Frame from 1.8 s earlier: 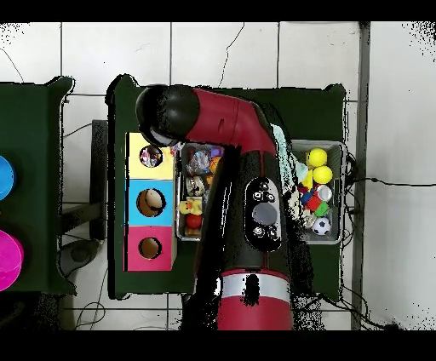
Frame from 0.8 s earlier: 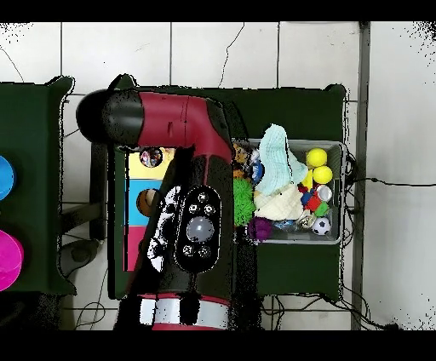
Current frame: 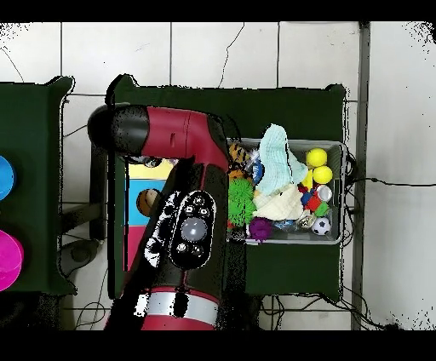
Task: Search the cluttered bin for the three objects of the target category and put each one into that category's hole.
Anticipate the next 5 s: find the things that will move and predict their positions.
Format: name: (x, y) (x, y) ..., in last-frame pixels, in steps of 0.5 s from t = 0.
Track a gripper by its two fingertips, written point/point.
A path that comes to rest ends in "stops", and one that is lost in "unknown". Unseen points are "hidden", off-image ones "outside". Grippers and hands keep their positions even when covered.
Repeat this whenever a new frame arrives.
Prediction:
plastic-wrapped colorful toy: (158, 153) hidden hidden hidden (154, 139) (153, 139) (155, 146) (160, 155) (160, 154) (159, 154) hidden
gripper: (168, 137)/(168, 137) (166, 149)/(166, 149) (152, 164)/(152, 164) (140, 176)/(140, 176) (153, 155)/(153, 155) (158, 147)/(158, 147) (158, 147)/(158, 147) (158, 148)/(158, 148) (158, 148)/(158, 148) (163, 151)/(163, 151) (172, 149)/(172, 149)

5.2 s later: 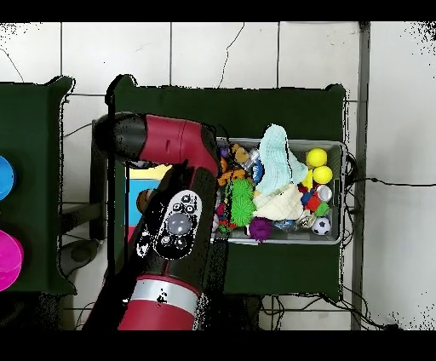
gripper: (171, 148)/(171, 148) (167, 148)/(167, 148) (163, 149)/(163, 149) (147, 158)/(147, 158) (146, 159)/(146, 159) (159, 156)/(159, 156) (160, 155)/(160, 155) (161, 155)/(161, 155) (165, 154)/(165, 154) (164, 154)/(164, 154) (161, 154)/(161, 154)

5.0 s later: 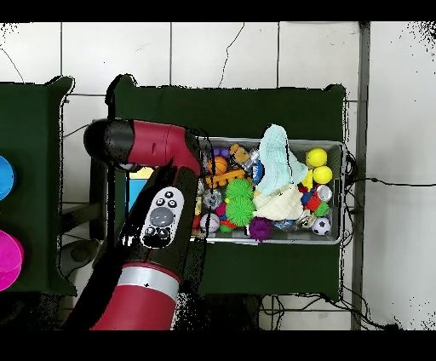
gripper: (161, 154)/(161, 154) (158, 151)/(158, 151) (158, 142)/(158, 142) (162, 132)/(162, 132) (163, 131)/(163, 131) (165, 131)/(165, 131) (167, 130)/(167, 130) (169, 130)/(169, 130) (173, 130)/(173, 130) (172, 130)/(172, 130) (169, 131)/(169, 131)

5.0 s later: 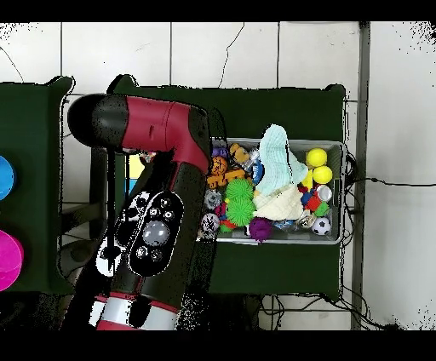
plastic-wrapped colorful toy: (149, 153) (146, 153) (145, 153) (145, 153) (145, 152) hidden hidden (137, 145) stops
gripper: (169, 131)/(169, 131) (162, 134)/(162, 134) (157, 132)/(161, 136) (153, 127)/(165, 137) (154, 128)/(164, 136) (159, 131)/(159, 131) (156, 126)/(156, 126) (148, 115)/(148, 115) (149, 117)/(149, 117) (151, 117)/(151, 117) (153, 122)/(153, 122)

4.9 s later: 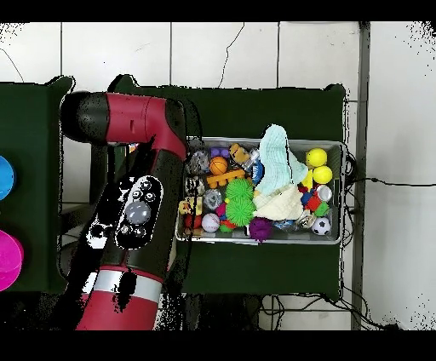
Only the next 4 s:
plastic-wrapped colorful toy: (138, 145) (140, 148) (142, 151) (144, 153) hidden hidden hidden hidden hidden
gripper: (152, 120)/(152, 120) (154, 128)/(154, 128) (156, 135)/(156, 135) (154, 143)/(154, 143) (153, 154)/(153, 154) (154, 150)/(154, 150) (155, 152)/(155, 152) (157, 153)/(157, 153) (158, 149)/(158, 149)

